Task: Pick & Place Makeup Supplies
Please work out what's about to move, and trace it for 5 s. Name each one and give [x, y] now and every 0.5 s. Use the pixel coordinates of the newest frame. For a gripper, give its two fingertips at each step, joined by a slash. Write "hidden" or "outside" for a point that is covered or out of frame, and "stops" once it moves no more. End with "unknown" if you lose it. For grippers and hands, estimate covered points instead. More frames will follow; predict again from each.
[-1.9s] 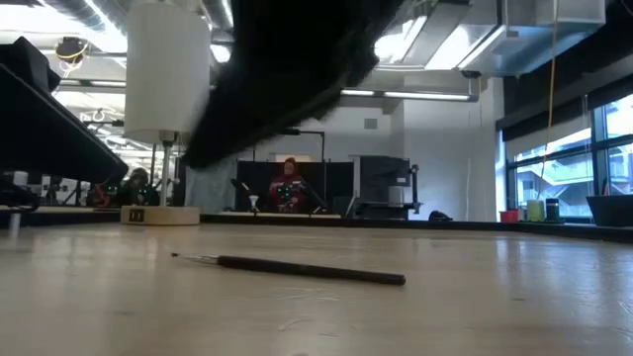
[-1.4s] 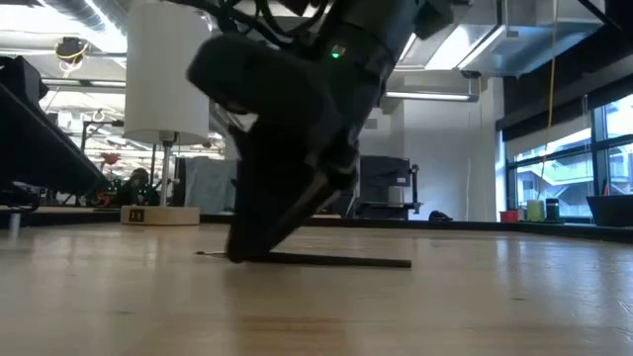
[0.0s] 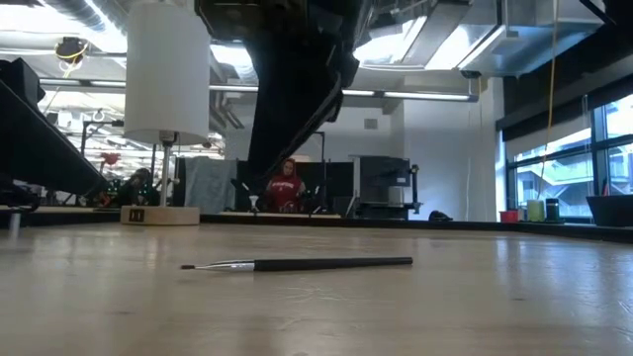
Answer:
black makeup brush: [297, 264] [297, 264] [295, 264] [288, 266] [280, 268] [264, 269] [217, 263] [178, 256] [153, 249] [152, 247] [183, 240]
robot's left gripper: [111, 186]/[105, 184] [111, 186]/[105, 183] [105, 192]/[98, 189] [97, 200]/[89, 198] [98, 200]/[89, 199] [98, 200]/[89, 199] [101, 198]/[92, 197] [100, 199]/[91, 198] [92, 205]/[82, 204] outside outside
robot's right gripper: [256, 176]/[260, 177] [253, 173]/[254, 172] [248, 175]/[252, 175] [256, 252]/[260, 244] [259, 264]/[258, 253] [293, 261]/[269, 249] [278, 279]/[262, 273] [247, 269]/[233, 262] [137, 214]/[136, 208] [149, 272]/[148, 267] [200, 276]/[200, 275]

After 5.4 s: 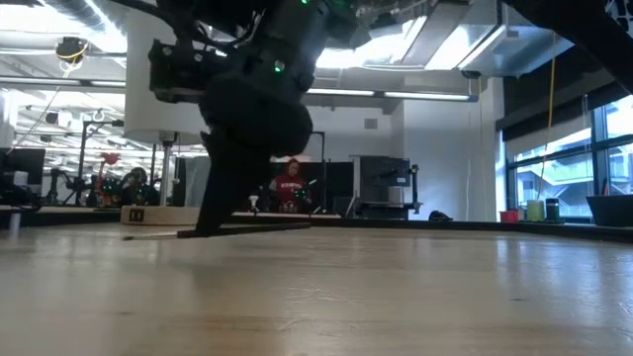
black makeup brush: [217, 231] [219, 139] [247, 68] [266, 44] [266, 42] [265, 41] [266, 43] [264, 46] hidden hidden hidden
robot's left gripper: outside outside [102, 48]/[99, 22] [197, 22]/[207, 12] [209, 8]/outside [223, 2]/outside outside outside outside outside outside
robot's right gripper: [207, 235]/[207, 234] [187, 204]/[188, 203] [231, 21]/[230, 25] [243, 1]/[242, 5] [242, 5]/[241, 9] [242, 2]/[241, 6] [242, 6]/[241, 10] [242, 9]/[241, 13] [242, 53]/[242, 68] [246, 83]/[247, 97] [243, 69]/[244, 84]

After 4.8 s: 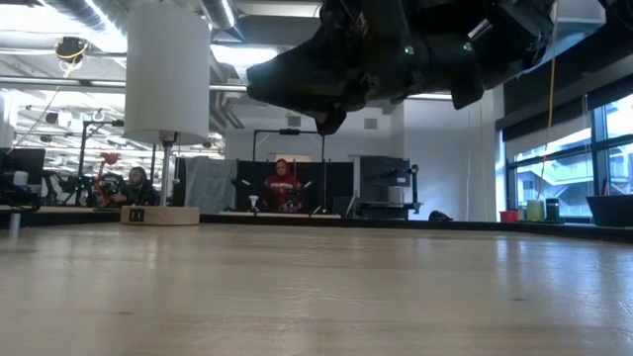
black makeup brush: hidden hidden hidden hidden hidden hidden hidden hidden hidden [46, 253] [67, 253]
robot's left gripper: outside outside outside outside outside outside outside outside [43, 184]/[48, 196] [65, 208]/[83, 218] [88, 220]/[105, 227]
robot's right gripper: [245, 80]/[246, 93] [243, 69]/[244, 84] [245, 75]/[247, 89] [263, 73]/[267, 85] [266, 87]/[270, 97] [265, 85]/[269, 97] [265, 86]/[269, 97] [266, 86]/[269, 97] [279, 97]/[283, 108] [343, 85]/[350, 89] [345, 82]/[352, 86]

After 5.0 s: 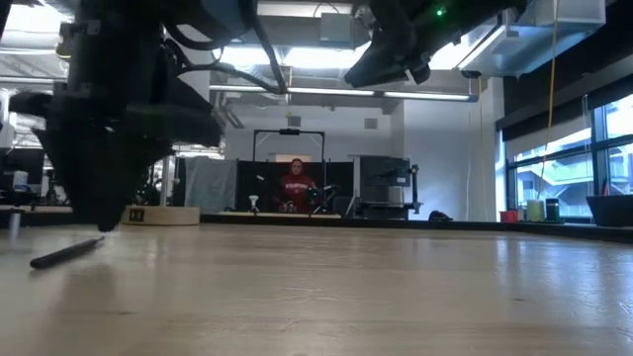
black makeup brush: [67, 253] [42, 247] [42, 247] [42, 247] [42, 247] [42, 247] [42, 247] [42, 247] [42, 247] [56, 246] [155, 247]
robot's left gripper: [88, 220]/[105, 227] [75, 236]/[89, 242] [60, 162]/[55, 162] outside outside [2, 209]/outside [101, 142]/[100, 142] outside outside outside outside
robot's right gripper: [345, 82]/[352, 86] [346, 84]/[353, 87] [346, 84]/[353, 88] [345, 82]/[351, 86] [344, 82]/[350, 86] [344, 84]/[348, 88] [283, 110]/[281, 123] [86, 152]/[103, 163] [5, 217]/[32, 219] [82, 305]/[89, 302] [217, 328]/[218, 327]

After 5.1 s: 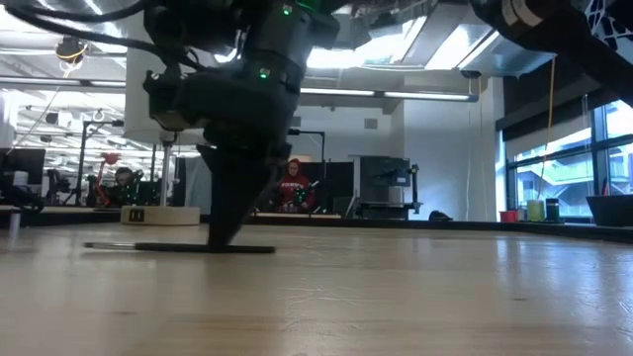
robot's left gripper: outside outside outside outside outside outside [168, 101]/[161, 103] [209, 158]/[181, 162] [226, 187]/[197, 192] [213, 252]/[192, 250] [153, 274]/[141, 273]
robot's right gripper: [237, 310]/[237, 309] [198, 262]/[204, 258] [137, 258]/[150, 254] [156, 280]/[158, 279] [157, 145]/[157, 146] [224, 72]/[225, 74] [353, 71]/[352, 72] [456, 174]/[456, 174] [545, 239]/[545, 239] [539, 209]/[539, 209] [542, 204]/[542, 204]

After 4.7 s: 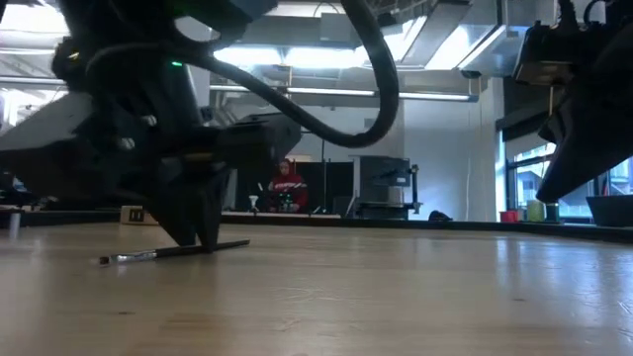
black makeup brush: [173, 251] [172, 248] [170, 245] [112, 82] hidden hidden hidden [28, 328] [63, 342] [71, 347] [40, 338]
robot's left gripper: [198, 256]/[181, 255] [119, 293]/[113, 293] [180, 254]/[175, 255] [192, 67]/[192, 67] outside outside outside [71, 68]/[69, 48] [136, 116]/[155, 72] outside/[127, 335] outside
robot's right gripper: [544, 205]/[543, 205] [538, 200]/[537, 200] [532, 195]/[531, 195] [526, 189]/[525, 190] [520, 182]/[519, 183] [505, 172]/[504, 173] [489, 165]/[488, 166] [487, 163]/[487, 164] [483, 167]/[483, 168] [513, 170]/[513, 172] [517, 169]/[517, 171]

